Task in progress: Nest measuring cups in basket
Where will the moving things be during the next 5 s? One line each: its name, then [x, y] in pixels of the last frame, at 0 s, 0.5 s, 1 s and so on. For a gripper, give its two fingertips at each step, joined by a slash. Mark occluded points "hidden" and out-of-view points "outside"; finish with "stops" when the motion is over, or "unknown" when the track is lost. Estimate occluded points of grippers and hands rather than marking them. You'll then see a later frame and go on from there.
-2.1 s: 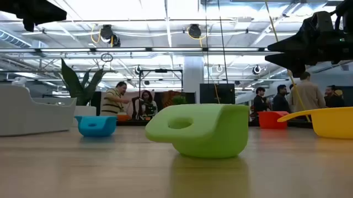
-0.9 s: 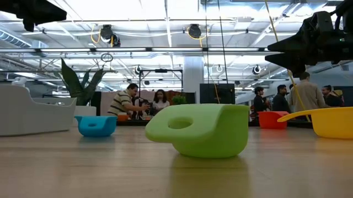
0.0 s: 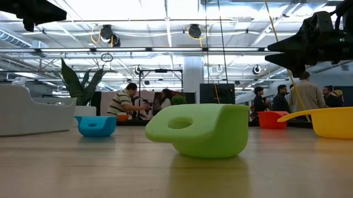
robot's left gripper: [69, 17]/[69, 14] [69, 17]/[69, 14] [69, 17]/[69, 14] [69, 17]/[69, 13] [71, 7]/outside [82, 13]/[79, 6] outside [117, 10]/[116, 8] [134, 23]/[133, 22] [158, 46]/[157, 46] [189, 65]/[192, 65]
robot's right gripper: [269, 58]/[266, 67] [269, 58]/[266, 67] [268, 54]/[266, 63] [268, 47]/[266, 56] [269, 39]/[266, 50] [271, 27]/[267, 41] outside [228, 2]/[226, 10] outside [244, 8]/[244, 12] [265, 11]/[265, 15]

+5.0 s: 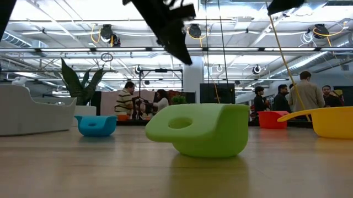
dark blue measuring cup: hidden hidden hidden hidden hidden hidden hidden hidden [160, 119] [153, 119] [146, 119]
robot's left gripper: [189, 65]/[192, 65] [194, 87]/[196, 88] [196, 98]/[199, 99] [194, 99]/[197, 100] [197, 99]/[200, 100] [189, 109]/[192, 113] [191, 122]/[194, 125] [186, 126]/[186, 130] [169, 132]/[169, 132] [156, 133]/[156, 134] [148, 126]/[147, 126]
robot's right gripper: [265, 11]/[265, 15] [269, 15]/[269, 19] [268, 16]/[267, 21] [265, 23]/[266, 26] [269, 28]/[270, 31] [269, 27]/[270, 31] [267, 25]/[268, 29] [269, 34]/[269, 37] [271, 35]/[271, 39] [274, 46]/[275, 48] [273, 59]/[275, 60]

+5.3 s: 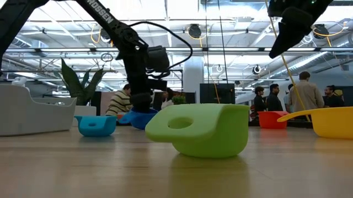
robot's left gripper: [147, 128]/[147, 128] [150, 129]/[150, 130] [150, 119]/[151, 123] [154, 86]/[156, 87] [174, 28]/[173, 21] [145, 36]/[144, 31] [108, 78]/[109, 77] [150, 54]/[151, 45] [145, 45]/[141, 28] [169, 43]/[168, 23] [170, 74]/[170, 64]
robot's right gripper: [269, 56]/[270, 57] [263, 57]/[265, 57] [263, 57]/[264, 56] [268, 75]/[270, 73] [264, 88]/[268, 87] [258, 91]/[261, 90] [255, 73]/[259, 74] [262, 67]/[265, 69] [265, 66]/[267, 69] [263, 62]/[264, 66] [266, 60]/[266, 65]

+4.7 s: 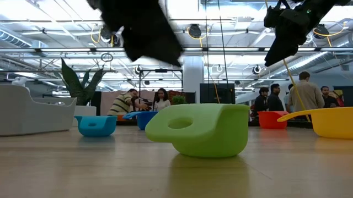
green measuring cup: [201, 130] [198, 134] [195, 139] [186, 132] [145, 129] [147, 124] [149, 124] [151, 123] [149, 123] stops
robot's left gripper: [178, 64]/[179, 50] [176, 79]/[180, 65] [180, 103]/[188, 93] [177, 129]/[185, 127] [167, 135]/[168, 135] [157, 126]/[157, 126] [160, 125]/[161, 126] [153, 123]/[155, 130] [135, 80]/[139, 82] [99, 85]/[100, 91] [87, 101]/[91, 109]
robot's right gripper: [264, 61]/[265, 65] [266, 58]/[266, 64] [267, 56]/[267, 62] [267, 56]/[267, 61] [268, 56]/[267, 62] [268, 57]/[268, 62] [278, 57]/[276, 63] [280, 56]/[278, 62] [280, 55]/[278, 61] [280, 51]/[278, 58] [279, 50]/[277, 57]

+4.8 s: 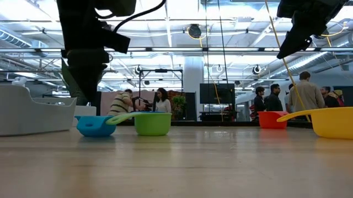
teal measuring cup: [96, 126] [96, 126] [96, 126] [91, 126] [85, 125] [84, 120] [102, 101] [129, 102] [144, 109] [143, 119] [144, 119]
robot's left gripper: [90, 95]/[93, 103] [95, 108]/[104, 112] [88, 108]/[98, 112] [83, 122]/[94, 126] [86, 127]/[87, 127] [96, 119]/[96, 120] [131, 95]/[131, 95] [151, 93]/[151, 93] [146, 109]/[147, 109] [146, 109]/[148, 110] [147, 101]/[149, 101]

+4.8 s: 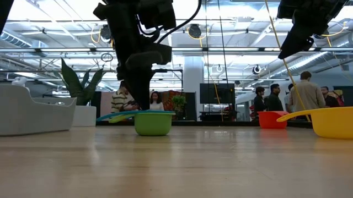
red measuring cup: [273, 120] [273, 120] [273, 120] [273, 120] [273, 120] [273, 120] [273, 120] [272, 120] [269, 120] [265, 120] [249, 120]
robot's left gripper: [146, 109]/[148, 110] [149, 75]/[151, 75] [149, 72]/[149, 72] [169, 49]/[169, 48] outside outside outside outside outside outside outside
robot's right gripper: [281, 50]/[279, 58] [279, 51]/[277, 58] [280, 52]/[279, 59] [280, 63]/[281, 65] [264, 91]/[268, 90] [258, 101]/[264, 100] [260, 102]/[266, 101] [270, 107]/[270, 107] [272, 119]/[272, 119] [260, 123]/[260, 123] [233, 108]/[233, 108]

